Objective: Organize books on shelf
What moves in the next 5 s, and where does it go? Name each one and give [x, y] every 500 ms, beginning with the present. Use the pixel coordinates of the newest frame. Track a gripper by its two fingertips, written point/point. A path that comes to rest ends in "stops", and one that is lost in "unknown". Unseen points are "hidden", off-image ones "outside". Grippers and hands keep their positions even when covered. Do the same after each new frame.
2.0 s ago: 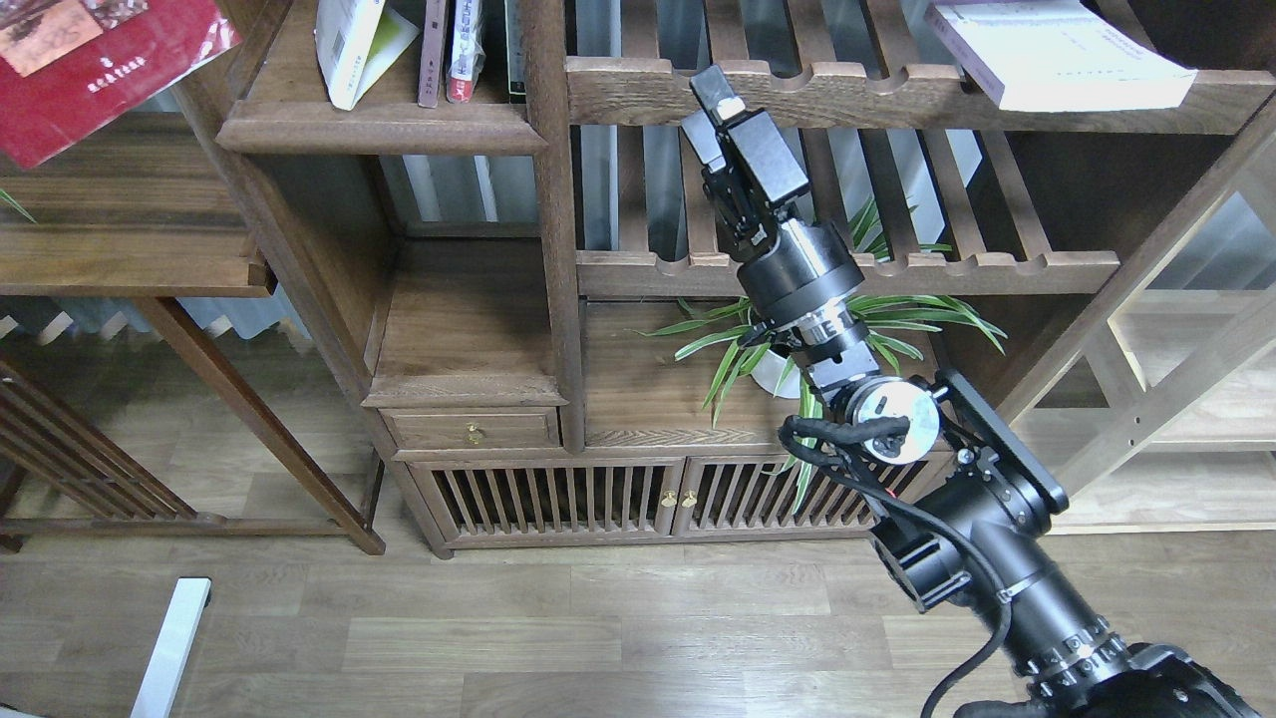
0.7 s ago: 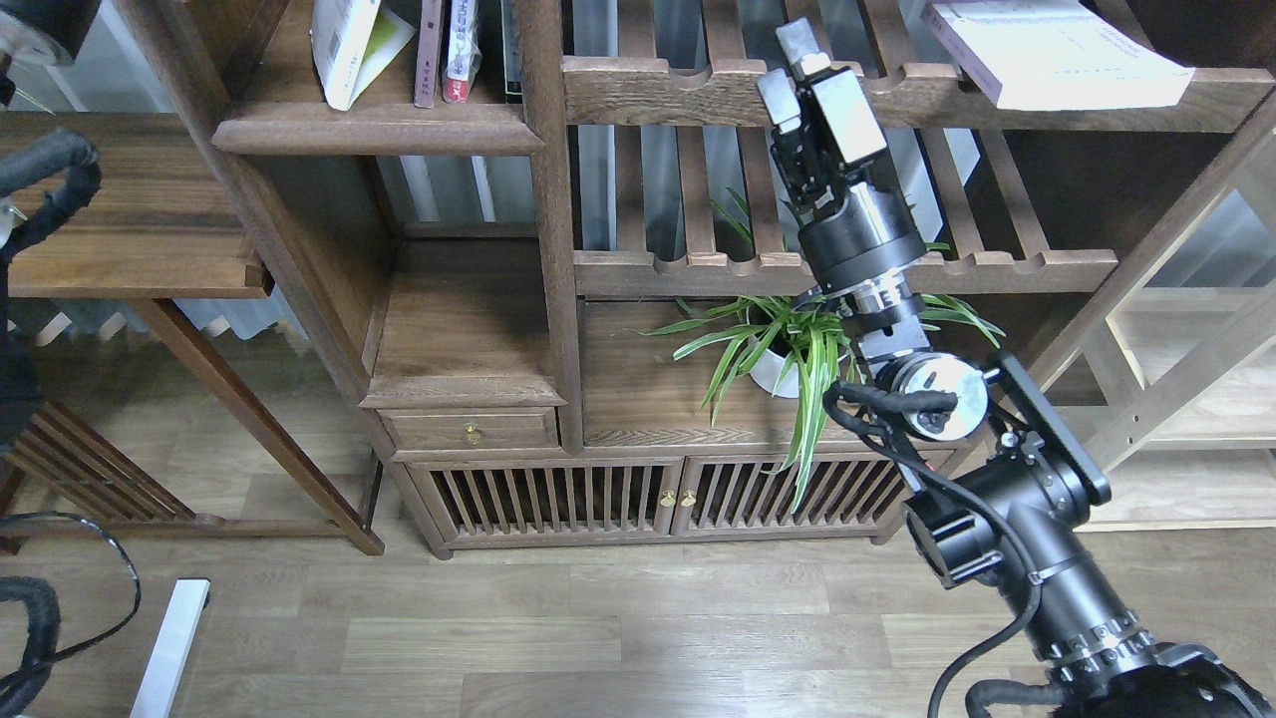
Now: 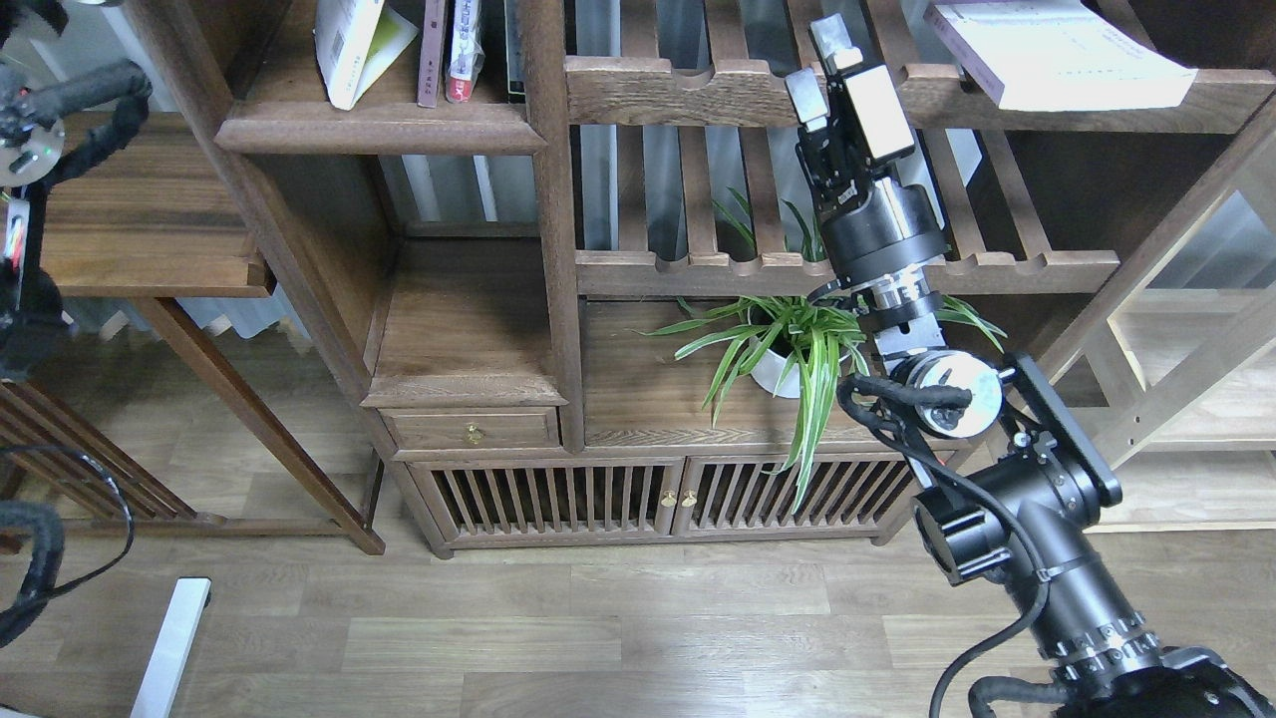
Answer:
robot's right gripper: [853, 35]/[753, 72] [838, 54]/[739, 90] [857, 52]/[756, 87] [863, 51]/[761, 86] [876, 48]/[774, 80] [881, 46]/[779, 79] [895, 43]/[791, 76] [910, 42]/[804, 73] [971, 44]/[858, 67] [972, 75]/[862, 96] [970, 114]/[864, 135]

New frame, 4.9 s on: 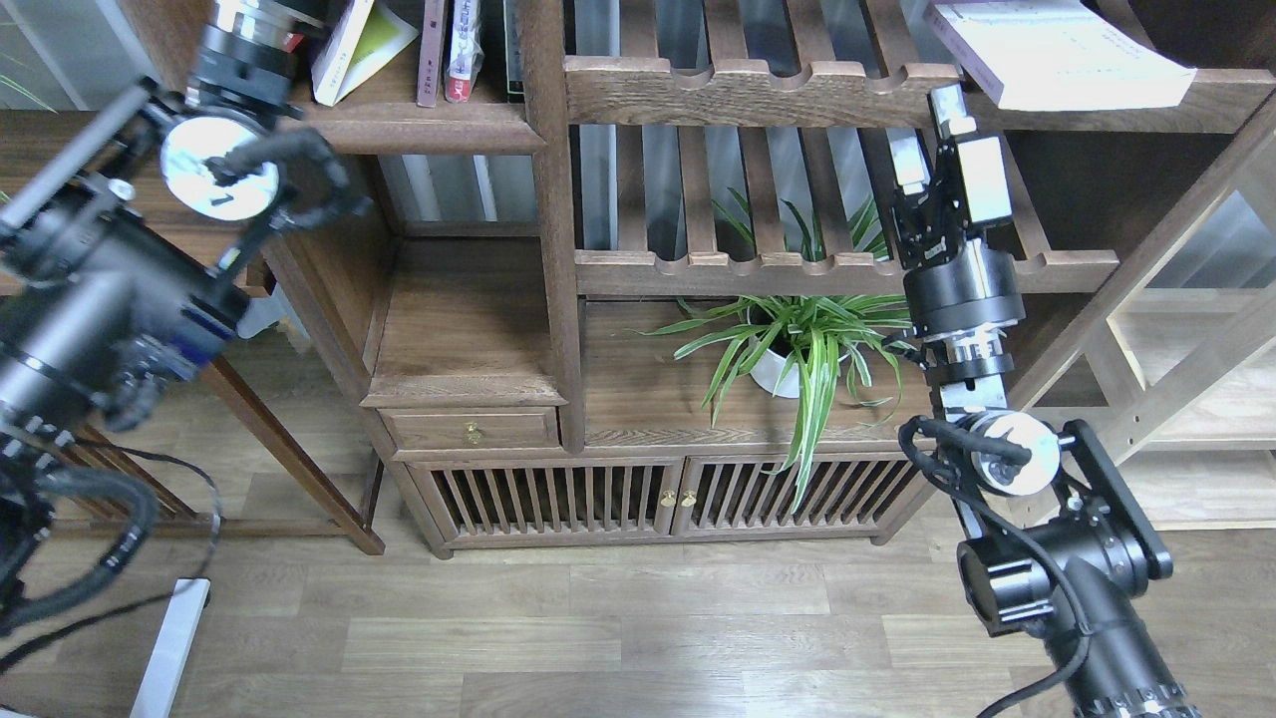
pale lavender book: [1057, 52] [1057, 52] [1057, 52] [1057, 52] [1057, 52] [1057, 52] [1052, 55] [1051, 56] [1062, 40] [1017, 64] [935, 95]
robot's left gripper: outside outside outside/[723, 83] [630, 107]/[730, 198] [636, 115]/[735, 207] [637, 114]/[736, 206] [637, 111]/[737, 204] [631, 112]/[730, 203] [625, 111]/[724, 202] [615, 116]/[714, 203] [614, 132]/[708, 210]
robot's right gripper: [967, 110]/[861, 131] [1023, 130]/[916, 150] [1061, 131]/[954, 149] [1100, 100]/[989, 121] [1119, 79]/[1015, 91] [1119, 71]/[1038, 81] [1099, 90]/[1031, 100] [1073, 88]/[1033, 94] [1058, 60]/[1051, 61] [1064, 74]/[1059, 75] [940, 139]/[935, 140]

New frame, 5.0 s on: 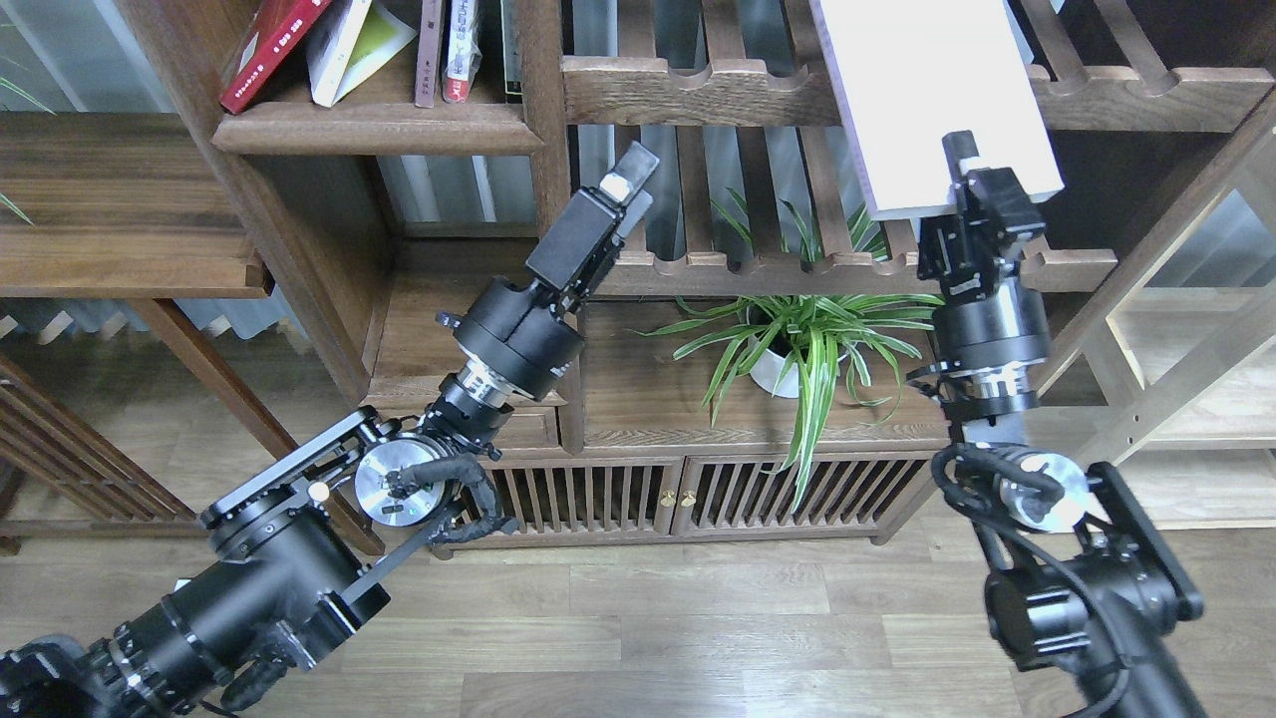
pale lavender book: [931, 96] [836, 101] [741, 107] [684, 129] [635, 140] [618, 148] [608, 150] [598, 158] [545, 156] [391, 103] [189, 35]
robot's left gripper: [616, 133]/[710, 212] [639, 137]/[726, 222] [594, 79]/[679, 166] [568, 63]/[647, 155] [564, 72]/[640, 163] [590, 90]/[639, 157] [607, 118]/[611, 124] [596, 143]/[598, 145] [546, 143]/[549, 147] [386, 37]/[388, 42] outside
robot's right gripper: [938, 139]/[933, 140] [822, 147]/[818, 148] [753, 153]/[748, 155] [703, 179]/[698, 181] [666, 183]/[661, 185] [641, 198]/[636, 201] [634, 202]/[628, 206] [665, 190]/[607, 228] [700, 168]/[632, 208] [706, 127]/[625, 176] [721, 137]/[644, 189]

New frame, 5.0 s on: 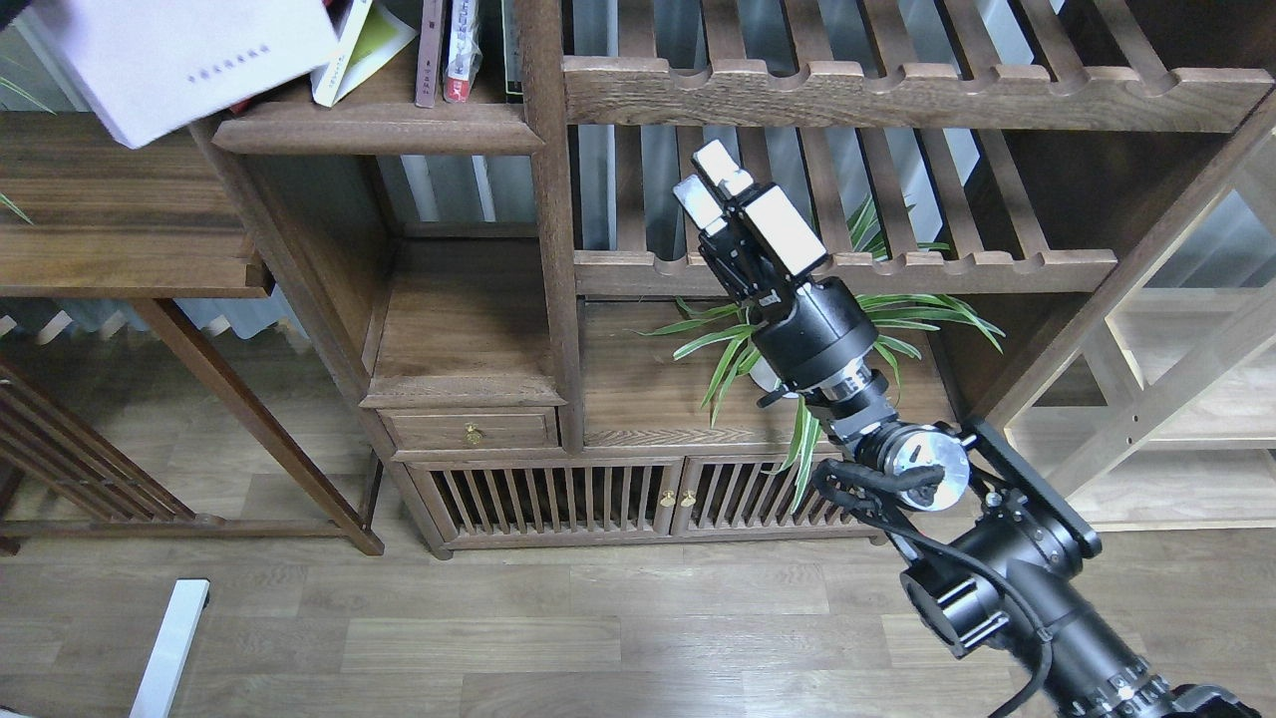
pale lavender book: [183, 34] [195, 19] [184, 8] hidden hidden hidden hidden hidden hidden hidden [237, 32]
robot's right gripper: [722, 137]/[645, 189] [757, 137]/[682, 192] [815, 123]/[738, 178] [899, 105]/[816, 151] [904, 104]/[821, 150] [914, 117]/[831, 160] [917, 124]/[835, 167] [931, 135]/[849, 175] stops

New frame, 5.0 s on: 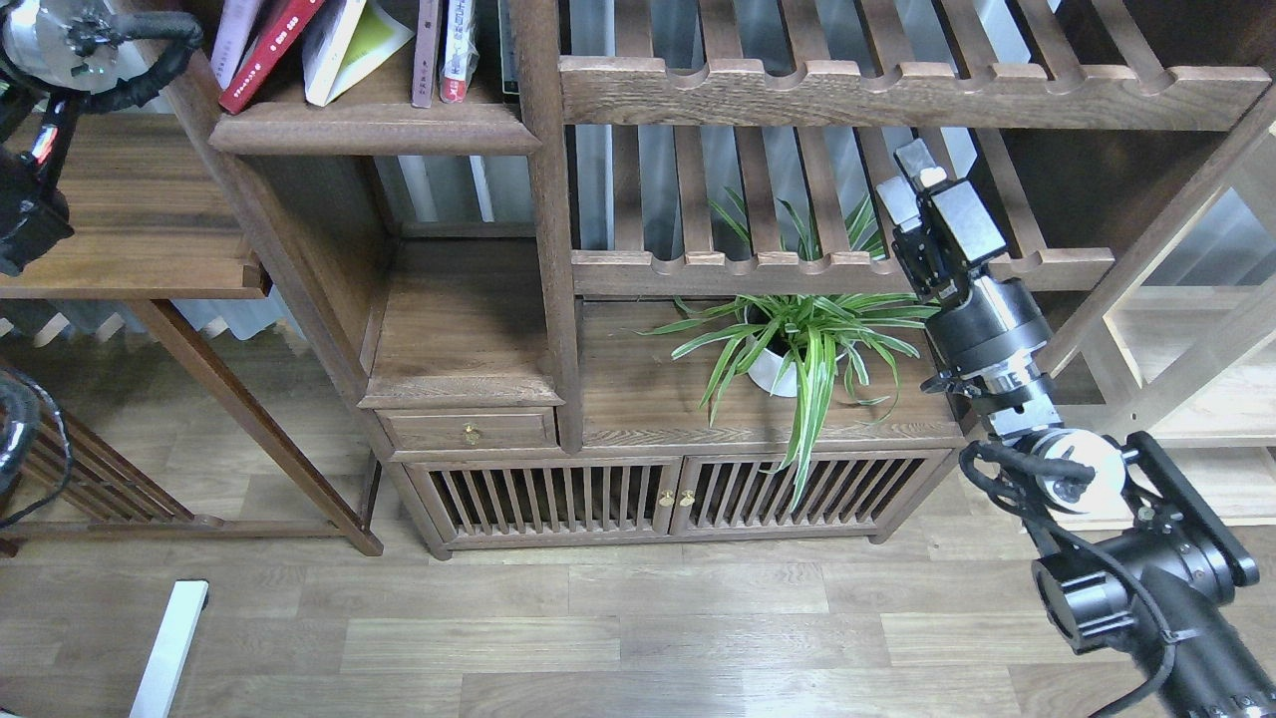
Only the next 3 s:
robot's right gripper: [934, 144]/[853, 182] [948, 138]/[865, 175] [945, 146]/[864, 181] [922, 158]/[842, 191] [900, 149]/[820, 179] [862, 133]/[782, 160] [868, 88]/[783, 117]

